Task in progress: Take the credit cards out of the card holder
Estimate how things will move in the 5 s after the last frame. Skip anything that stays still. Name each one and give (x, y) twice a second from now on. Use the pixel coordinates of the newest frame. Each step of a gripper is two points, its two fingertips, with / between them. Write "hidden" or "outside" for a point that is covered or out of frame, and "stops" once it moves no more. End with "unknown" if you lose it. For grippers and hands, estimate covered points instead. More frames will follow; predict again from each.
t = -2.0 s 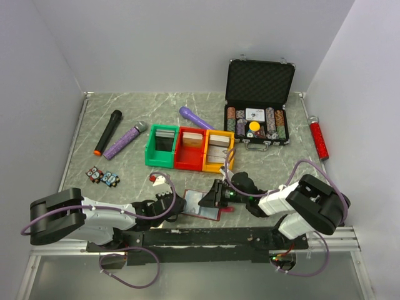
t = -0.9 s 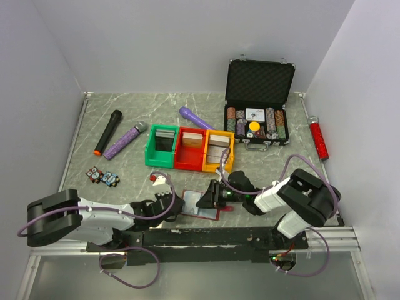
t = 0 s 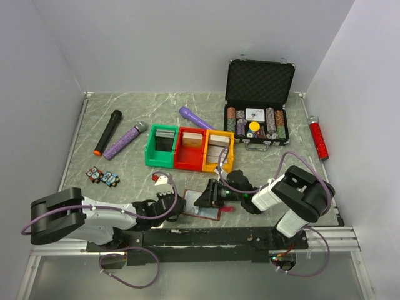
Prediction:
robot's right gripper: (194, 203)/(197, 204) (192, 200)/(195, 201) (192, 201)/(194, 202) (194, 202)/(196, 203) (196, 203)/(198, 204) (196, 203)/(198, 204) (197, 204)/(199, 205) (199, 202)/(201, 203) (201, 203)/(203, 203) (204, 203)/(204, 203) (208, 204)/(208, 204)

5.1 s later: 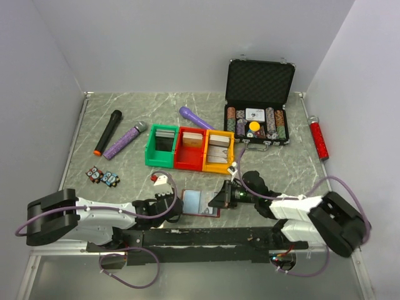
silver credit card: (211, 206) (217, 178) (218, 158) (215, 152) hidden hidden (206, 184) (205, 191) (206, 195) (206, 194) (205, 191)
robot's left gripper: (182, 201)/(182, 201) (175, 194)/(187, 193) (173, 186)/(185, 185) (173, 186)/(184, 185) (171, 186)/(183, 185) (171, 183)/(185, 184) (175, 169)/(188, 180) (189, 174)/(195, 193) (197, 180)/(200, 195) (200, 185)/(200, 195) (202, 191)/(202, 191)
robot's right gripper: (208, 203)/(208, 203) (215, 176)/(215, 176) (226, 166)/(226, 166) (222, 154)/(222, 154) (223, 150)/(223, 150) (223, 145)/(223, 145) (214, 175)/(214, 175) (207, 194)/(207, 194) (210, 197)/(210, 197) stops

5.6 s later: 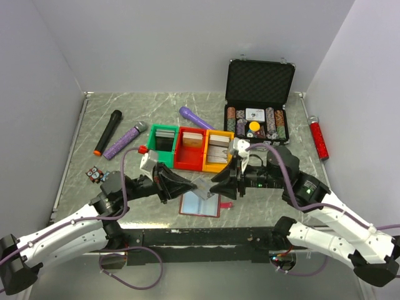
silver credit card: (204, 187) (199, 184) (194, 181) (194, 181) (194, 176) (202, 142) (211, 147) (217, 152) stops
robot's left gripper: (196, 185)/(196, 185) (189, 181)/(189, 181) (186, 178)/(186, 178) (186, 178)/(186, 178) (184, 169)/(186, 187) (165, 160)/(172, 174) (164, 165)/(171, 177) (163, 169)/(170, 181) (165, 172)/(172, 183) (169, 175)/(177, 185) (169, 175)/(176, 185)
robot's right gripper: (208, 188)/(210, 180) (199, 176)/(201, 167) (199, 182)/(198, 176) (198, 182)/(198, 180) (199, 180)/(199, 180) (210, 141)/(210, 141) (223, 143)/(223, 143) stops

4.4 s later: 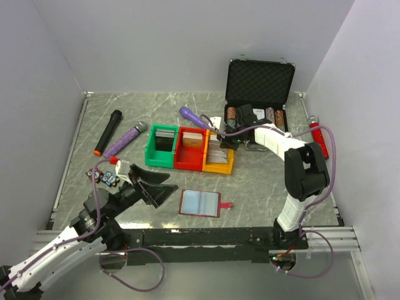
robot's left gripper: (169, 175)/(177, 185) (169, 175)/(176, 185) (169, 175)/(177, 186) (170, 176)/(177, 187) (169, 176)/(176, 187) (168, 176)/(179, 181) (169, 184)/(183, 184) (184, 198)/(197, 201) (193, 199)/(195, 199) (193, 200)/(193, 200) (186, 201)/(186, 201)
robot's right gripper: (220, 147)/(220, 147) (221, 145)/(221, 145) (221, 145)/(222, 143) (221, 145)/(223, 141) (223, 114)/(226, 110) (192, 145)/(197, 137) (190, 191)/(201, 173) (201, 204)/(215, 195) (213, 202)/(218, 201) (219, 201)/(222, 200) (219, 203)/(223, 203)

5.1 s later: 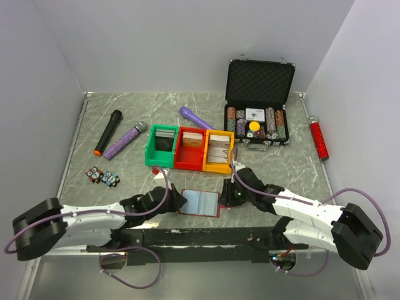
red card holder: (200, 204) (199, 204) (197, 203) (195, 203) (195, 203) stops
robot's left gripper: (186, 199)/(186, 199) (195, 199)/(195, 199) (192, 202)/(192, 202) (192, 203)/(192, 203) (188, 203)/(188, 203) (194, 200)/(194, 200) (202, 201)/(206, 202) (197, 200)/(200, 201) (195, 201)/(198, 202) (194, 202)/(197, 203) (191, 201)/(202, 204)
robot's right gripper: (218, 202)/(223, 201) (215, 202)/(219, 201) (211, 202)/(215, 201) (207, 202)/(212, 200) (203, 201)/(211, 197) (210, 201)/(214, 199) (213, 202)/(218, 200) (216, 195)/(227, 192) (216, 203)/(224, 201) (213, 204)/(216, 204) (214, 201)/(214, 201)

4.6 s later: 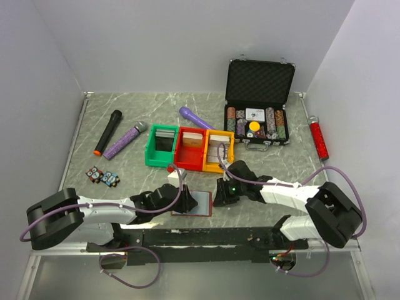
robot's left gripper: (194, 202)/(197, 203) (192, 201)/(203, 204) (197, 201)/(207, 204) (196, 200)/(200, 201) (183, 195)/(195, 197) (189, 191)/(200, 194) (193, 199)/(205, 203) (196, 201)/(206, 205) (198, 202)/(202, 203) (186, 198)/(198, 201) (193, 202)/(204, 207)

